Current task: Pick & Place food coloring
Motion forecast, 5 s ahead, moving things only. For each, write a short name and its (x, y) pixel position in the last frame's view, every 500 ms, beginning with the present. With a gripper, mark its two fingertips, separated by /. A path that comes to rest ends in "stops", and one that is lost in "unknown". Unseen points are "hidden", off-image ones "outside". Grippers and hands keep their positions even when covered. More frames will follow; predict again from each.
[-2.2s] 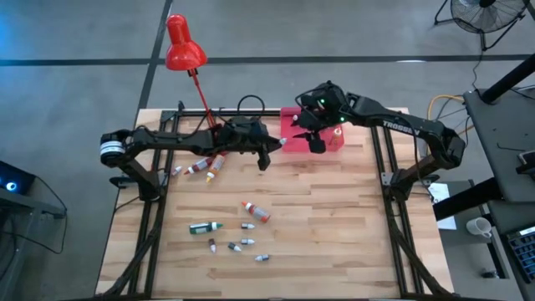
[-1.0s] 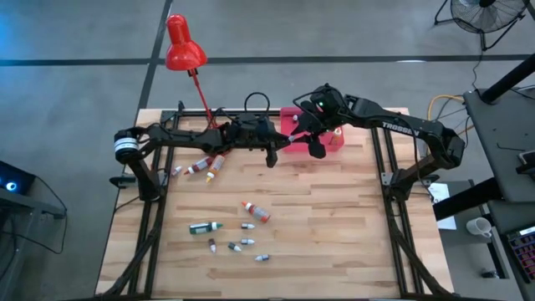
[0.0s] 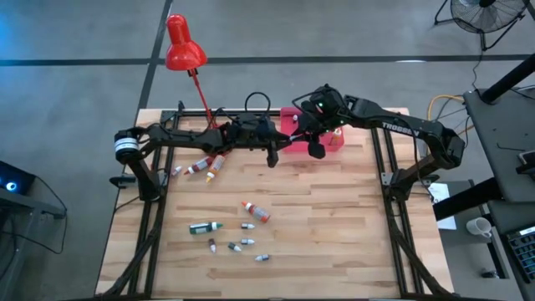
small white-capped food coloring bottle: (291, 140) hidden hidden hidden hidden hidden hidden (288, 127) stops
robot's left gripper: (290, 135)/(291, 138) (276, 133)/(281, 141) (260, 146)/(266, 153) (240, 144)/(247, 149) (226, 147)/(233, 151) (225, 146)/(232, 150) (213, 161)/(221, 166) (195, 172)/(203, 175) (203, 170)/(211, 173) (212, 171)/(220, 175) (218, 161)/(226, 165)
robot's right gripper: (293, 140)/(293, 137) (300, 124)/(301, 122) (299, 125)/(301, 123) (289, 123)/(290, 120) (287, 127)/(288, 124) (285, 126)/(288, 121) (284, 111)/(287, 104) (289, 112)/(292, 104) (291, 122)/(294, 115) (298, 127)/(300, 119) (298, 128)/(301, 121)

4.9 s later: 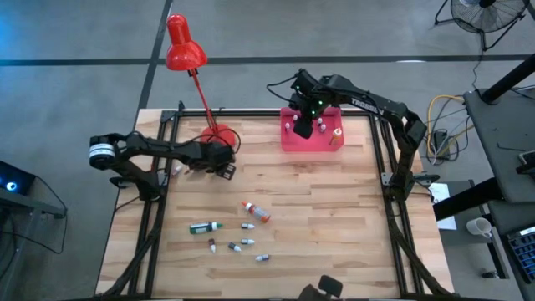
large yellow-orange food coloring bottle: hidden hidden hidden (252, 134) (262, 105) (262, 99) (268, 104) (273, 108) stops
robot's left gripper: (215, 163)/(223, 167) (218, 162)/(226, 166) (226, 161)/(229, 164) (254, 130)/(258, 132) (263, 96)/(264, 98) (263, 88)/(263, 91) (269, 96)/(269, 99) (275, 100)/(275, 104) stops
robot's right gripper: (298, 127)/(301, 120) (297, 128)/(300, 121) (294, 132)/(297, 125) (287, 114)/(292, 109) (290, 115)/(292, 111) (279, 128)/(279, 122) (272, 124)/(272, 118) stops

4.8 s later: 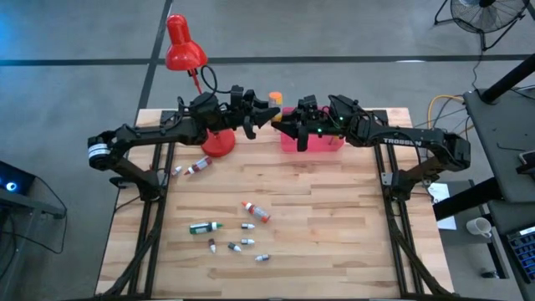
large yellow-orange food coloring bottle: (276, 110) (276, 110) (291, 101) (317, 141) (344, 181) (370, 218) (376, 234) (371, 239) (366, 241) stops
robot's left gripper: (276, 99)/(277, 102) (277, 100)/(278, 105) (270, 125)/(274, 131) (261, 138)/(266, 144) (260, 142)/(265, 148) (259, 144)/(263, 150) (260, 142)/(264, 148) (258, 138)/(263, 143) stops
robot's right gripper: (272, 124)/(272, 120) (273, 121)/(274, 118) (287, 117)/(290, 115) (313, 146)/(316, 144) (353, 187)/(357, 185) (377, 226)/(383, 224) (380, 242)/(386, 240) (376, 246)/(382, 243) (369, 247)/(378, 243) (363, 243)/(370, 237) (353, 227)/(359, 219)

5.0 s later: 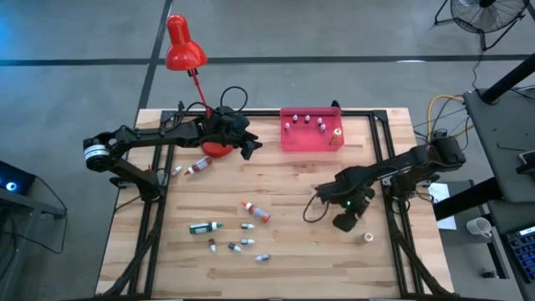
robot's right gripper: (353, 227)/(359, 219) (352, 215)/(352, 204) (365, 232)/(364, 221) (371, 232)/(370, 222) (379, 241)/(375, 230) (372, 242)/(370, 230) (369, 243)/(366, 232) (369, 243)/(367, 234) (368, 240)/(367, 233) (357, 194)/(360, 188) (341, 133)/(346, 130)

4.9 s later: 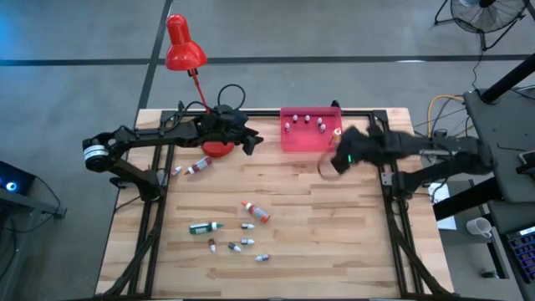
robot's left gripper: (258, 131)/(263, 137) (255, 136)/(260, 141) (248, 147)/(254, 151) (249, 146)/(254, 151) (248, 146)/(254, 150) (248, 145)/(254, 150) (248, 143)/(254, 147) (241, 149)/(248, 153) stops
robot's right gripper: (344, 146)/(348, 142) (332, 109)/(337, 106) (332, 114)/(336, 111) (328, 118)/(332, 115) (328, 117)/(335, 113) (332, 112)/(340, 107) (330, 114)/(337, 106) (322, 122)/(327, 114) (322, 122)/(327, 113) (322, 122)/(327, 113) (322, 127)/(327, 118)

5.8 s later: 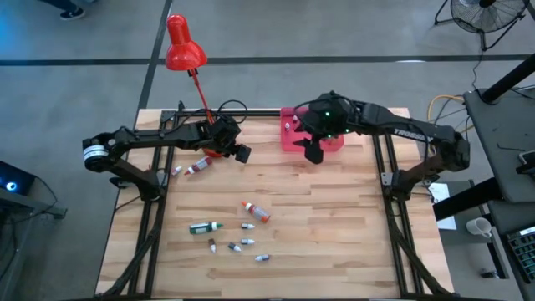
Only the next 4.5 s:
large dark red food coloring bottle: (199, 166) (199, 166) (199, 166) (199, 166) (199, 166) (199, 166) (201, 167) (211, 172) (222, 178) (202, 201)
robot's left gripper: (241, 150)/(248, 153) (241, 149)/(248, 153) (237, 135)/(243, 141) (198, 156)/(206, 161) (188, 167)/(196, 171) (190, 166)/(198, 171) (195, 169)/(203, 174) (201, 171)/(205, 173) (216, 185)/(219, 187) (191, 208)/(195, 209)

